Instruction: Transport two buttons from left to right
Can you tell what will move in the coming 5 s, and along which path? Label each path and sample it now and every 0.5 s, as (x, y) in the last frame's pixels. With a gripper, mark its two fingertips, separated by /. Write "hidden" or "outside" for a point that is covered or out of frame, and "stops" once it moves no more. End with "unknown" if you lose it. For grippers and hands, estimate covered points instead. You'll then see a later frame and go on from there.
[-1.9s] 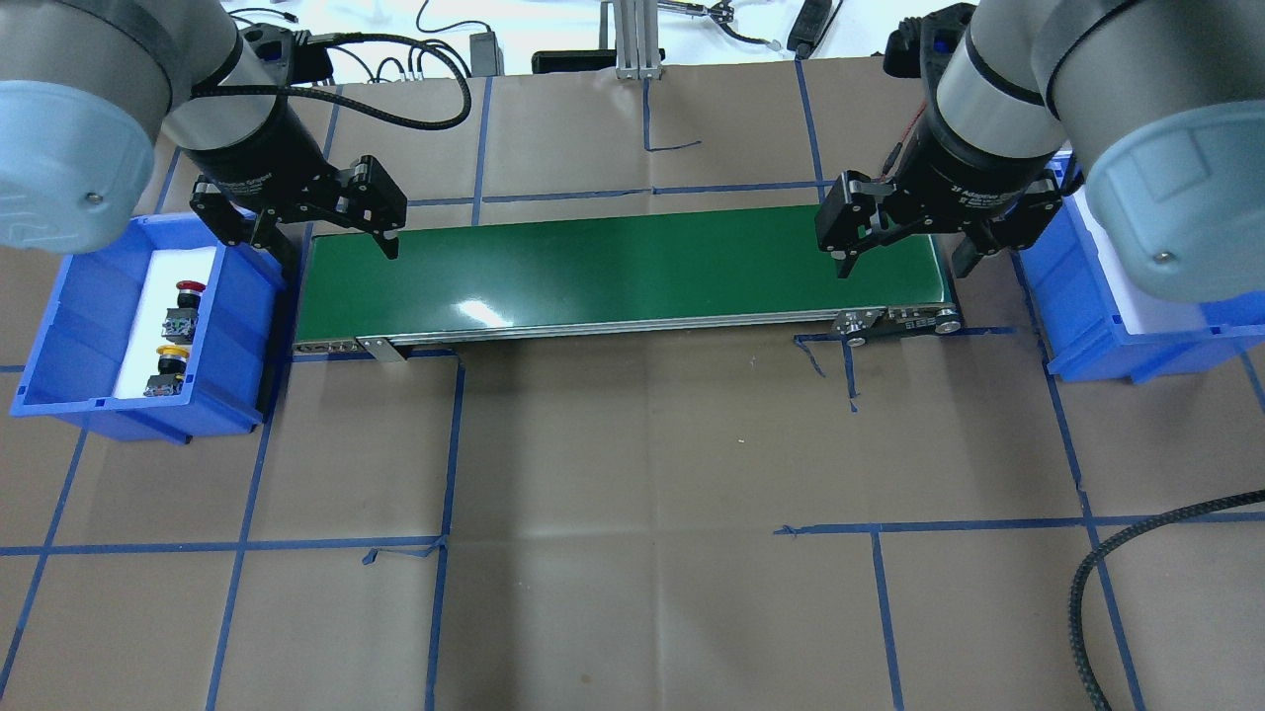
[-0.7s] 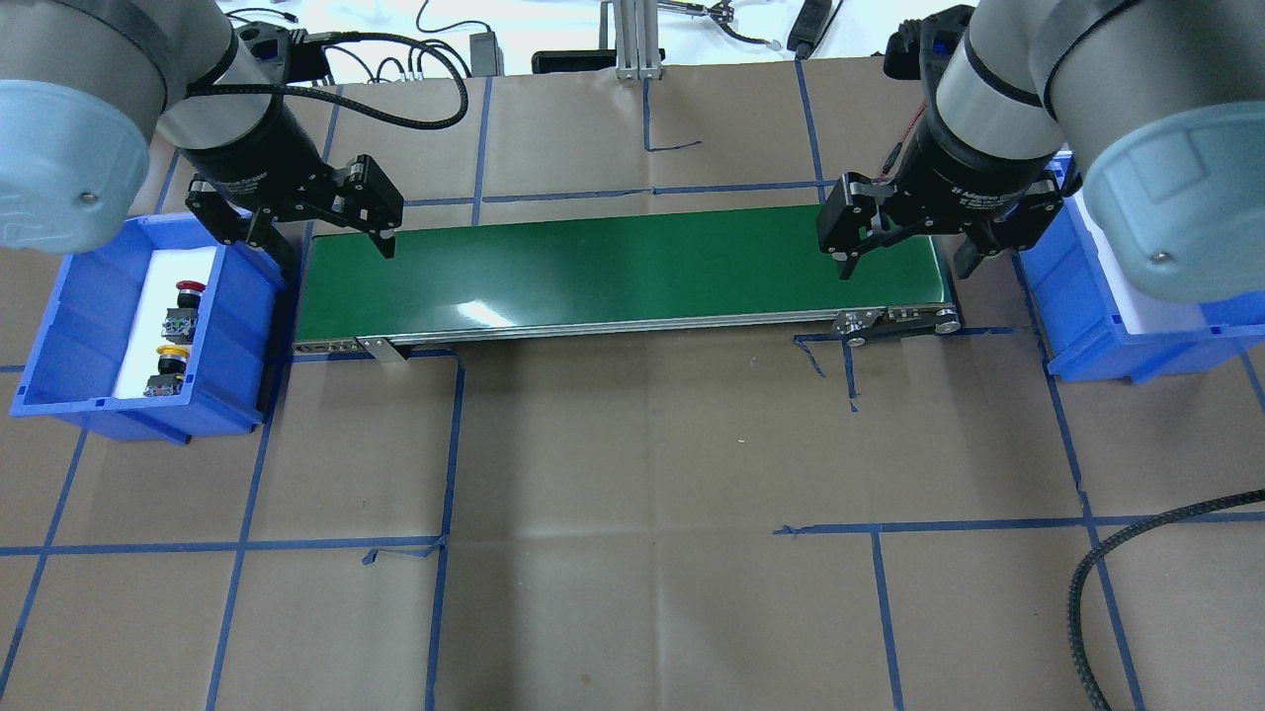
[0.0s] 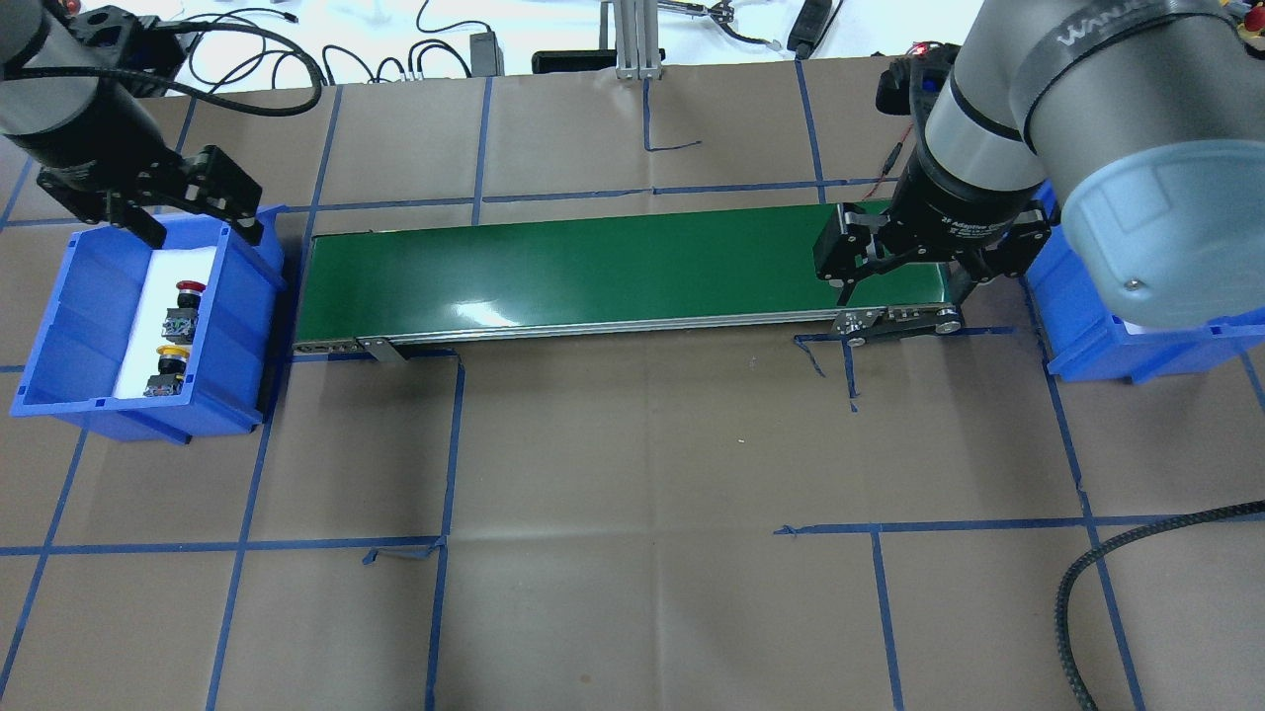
yellow-capped push button: (168, 369) (168, 369) (168, 369) (168, 369) (168, 369) (168, 369) (168, 369) (147, 365) (84, 320) (63, 241) (182, 210)
robot's left gripper: (167, 243)/(256, 240) (31, 277)/(116, 276) (7, 317)/(86, 316) (67, 350)/(141, 350) (120, 378)/(188, 378) (138, 384)/(204, 385) (145, 384)/(200, 384) (149, 376)/(178, 376) (79, 325)/(111, 325) (46, 244)/(80, 246) (170, 206)/(203, 208)
robot's right gripper: (844, 295)/(948, 295) (863, 269)/(973, 267) stops

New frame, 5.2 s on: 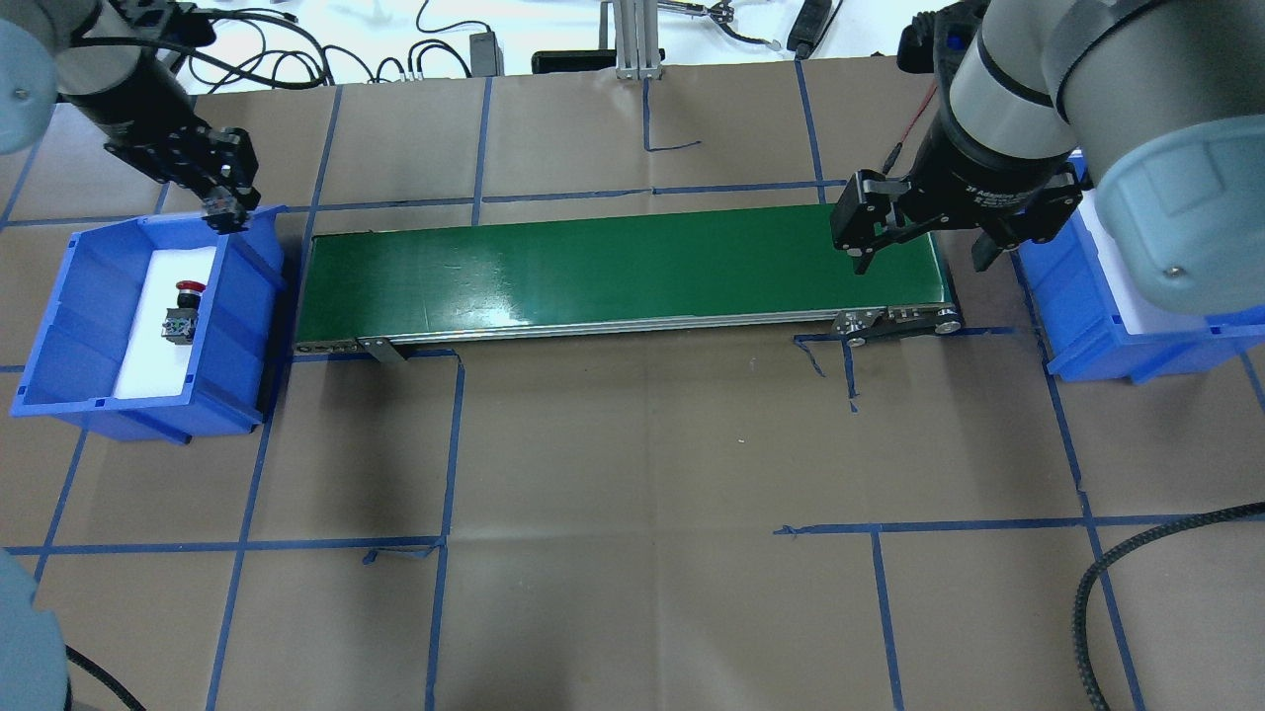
yellow-capped push button: (227, 203) (346, 234) (377, 276) (383, 283) (403, 282) (419, 282) (436, 281) (453, 279) (471, 277) (486, 277) (503, 275)
robot's left gripper: (219, 204)/(251, 206) (346, 232)/(375, 233) (370, 273)/(398, 275) (364, 282)/(404, 286) (328, 237)/(396, 243) (272, 181)/(350, 186) (203, 169)/(283, 170) (96, 190)/(173, 192) (49, 224)/(120, 226) (76, 255)/(143, 258) (109, 295)/(173, 299)

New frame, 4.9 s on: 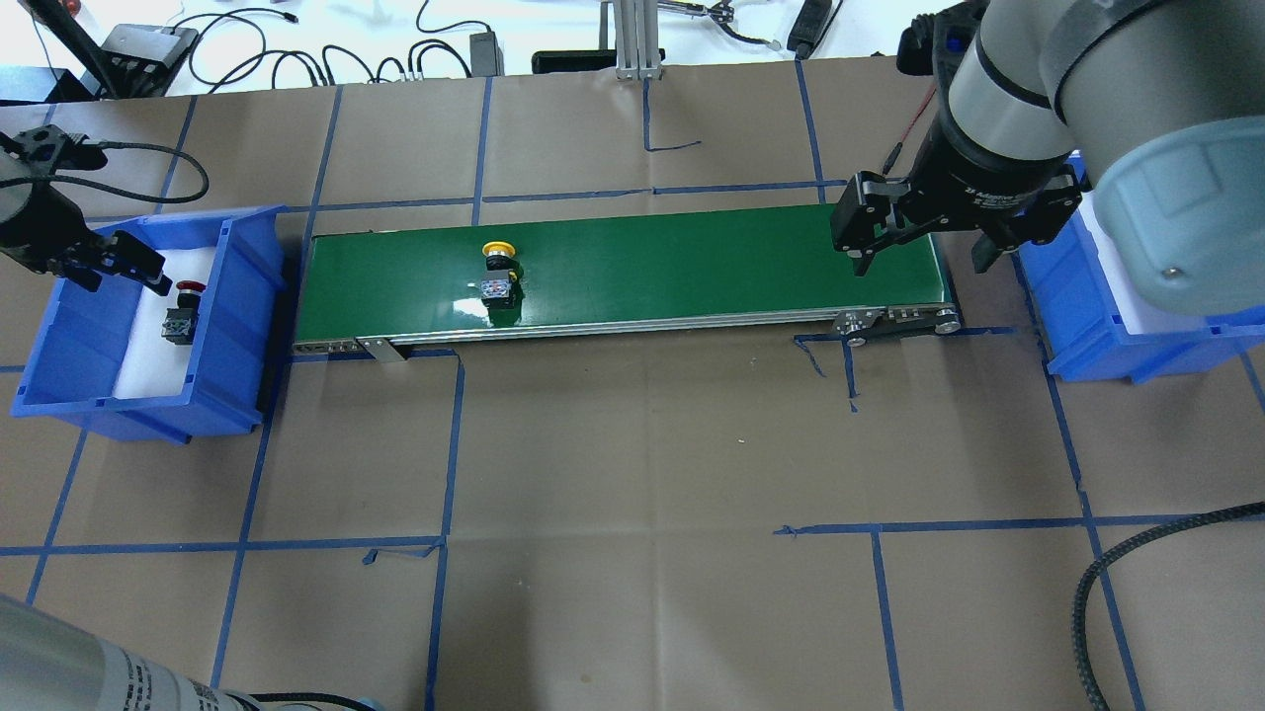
yellow-capped push button: (500, 275) (514, 275) (532, 273) (546, 272) (563, 271) (581, 270) (599, 268) (615, 267) (633, 266) (652, 265) (671, 264)
red-capped push button: (184, 312) (184, 312) (184, 312) (180, 309) (149, 285) (108, 253) (113, 219) (185, 200) (256, 215) (306, 251) (347, 279)
robot's left gripper: (99, 285)/(165, 289) (142, 317)/(205, 320) (157, 315)/(218, 319) (166, 314)/(210, 316) (154, 294)/(183, 296) (95, 252)/(127, 253) (88, 221)/(121, 221) (171, 201)/(206, 199) (265, 205)/(301, 200) (311, 252)/(345, 247) (333, 284)/(365, 280)
robot's right gripper: (861, 265)/(971, 263) (861, 264)/(971, 262) (860, 264)/(970, 262) (860, 266)/(969, 264) (860, 263)/(969, 262) (860, 262)/(969, 261) (860, 262)/(970, 260) (860, 263)/(969, 261) (860, 263)/(969, 261) (854, 267)/(960, 265) (844, 256)/(946, 254)

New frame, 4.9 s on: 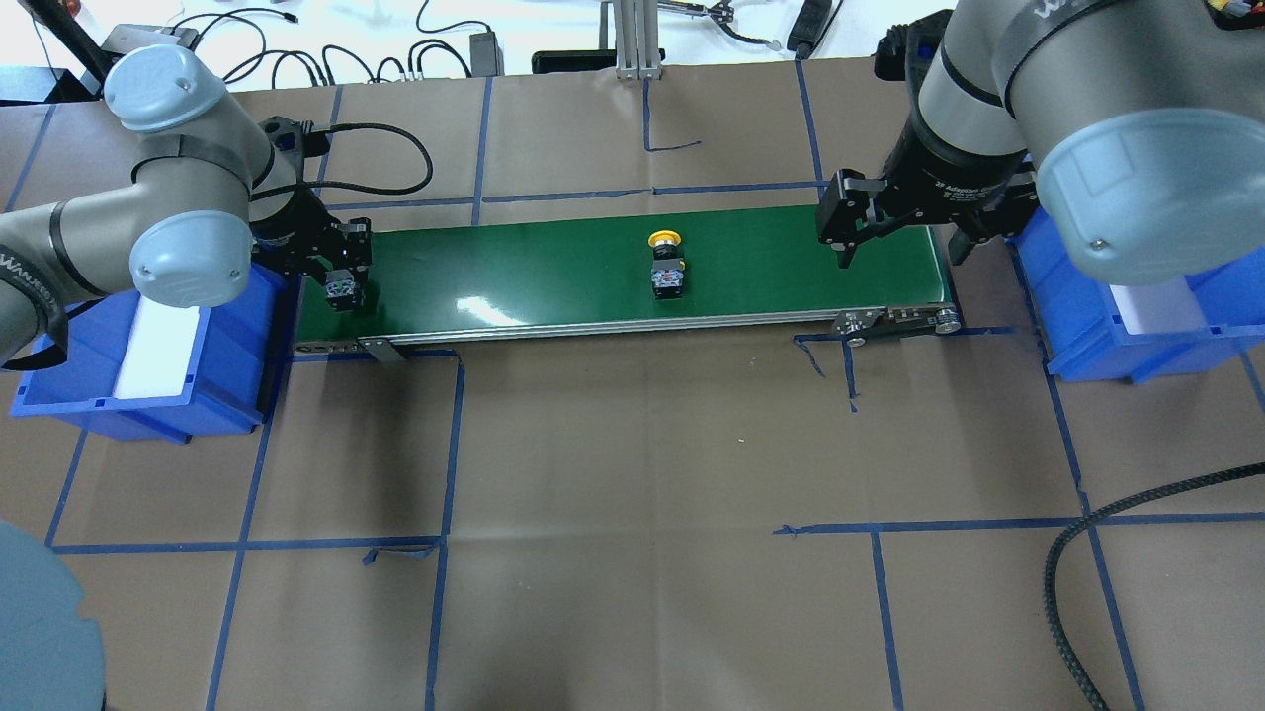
yellow-capped push button: (666, 265) (684, 263) (701, 262) (719, 261) (736, 259) (756, 259) (774, 258) (793, 256) (812, 256) (832, 254) (866, 229)
red-capped push button: (344, 278) (356, 280) (368, 282) (383, 282) (400, 281) (420, 280) (438, 279) (456, 278) (474, 277) (492, 276) (509, 275)
robot's left gripper: (330, 279)/(362, 275) (337, 288)/(369, 284) (318, 271)/(377, 263) (285, 236)/(362, 226) (289, 228)/(375, 220) (282, 241)/(375, 234) (278, 242)/(372, 236) (275, 245)/(370, 238) stops
robot's right gripper: (846, 259)/(949, 257) (838, 246)/(937, 245) (828, 235)/(922, 234) (816, 224)/(905, 223) (785, 207)/(866, 209) (781, 205)/(855, 213) (785, 214)/(858, 223) (794, 232)/(866, 238) (794, 244)/(866, 250) (803, 259)/(859, 263) (839, 244)/(870, 245)

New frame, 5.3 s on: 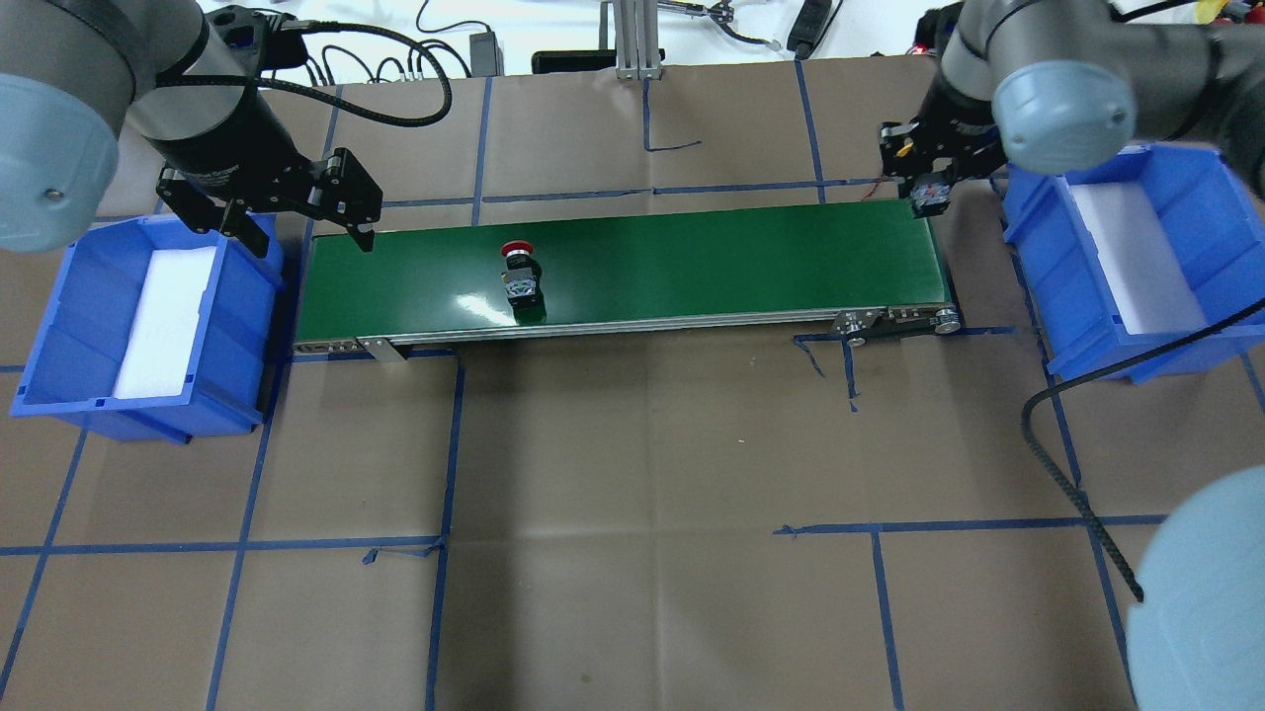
yellow-capped push button: (925, 184) (1161, 130) (1193, 181) (1172, 244) (1153, 279) (1141, 288) stops
red-capped push button: (520, 275) (539, 273) (556, 271) (572, 271) (590, 270) (608, 268) (626, 267) (645, 266) (664, 265) (681, 265) (697, 263)
robot's right gripper: (908, 190)/(943, 191) (1134, 123)/(1175, 122) (1183, 183)/(1221, 179) (1145, 250)/(1181, 248) (1127, 287)/(1161, 287) (1118, 287)/(1165, 286) (1115, 273)/(1194, 271) (1168, 197)/(1260, 190) (1176, 100)/outside (1083, 114)/(1178, 111) (1010, 140)/(1101, 145)

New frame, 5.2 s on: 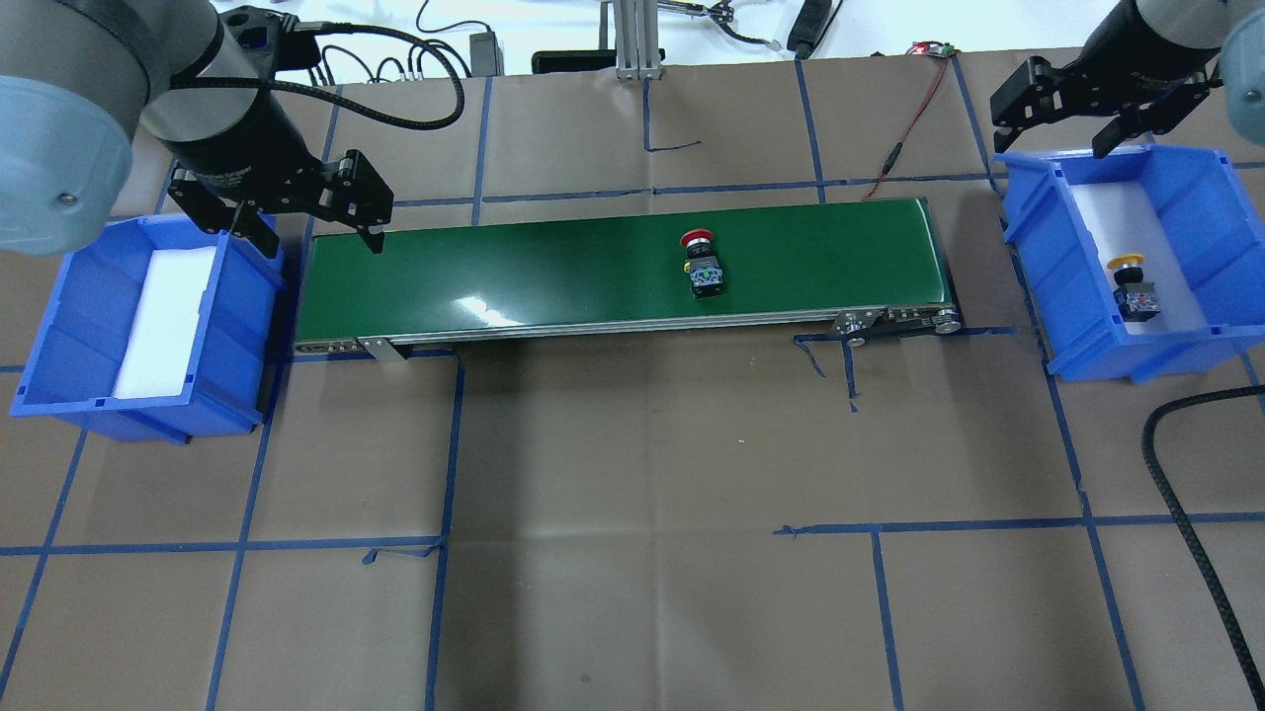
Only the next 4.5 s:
red-capped push button: (702, 263) (719, 261) (735, 261) (751, 260) (767, 259) (785, 258) (804, 257) (823, 255) (870, 225) (989, 165)
robot's right gripper: (1002, 143)/(1094, 149) (981, 155)/(1071, 162) (930, 180)/(1016, 197) (851, 204)/(929, 217) (789, 207)/(863, 213) (783, 248)/(855, 253) (785, 263)/(855, 268) (796, 275)/(855, 277) (838, 257)/(870, 256) (972, 181)/(1010, 181)

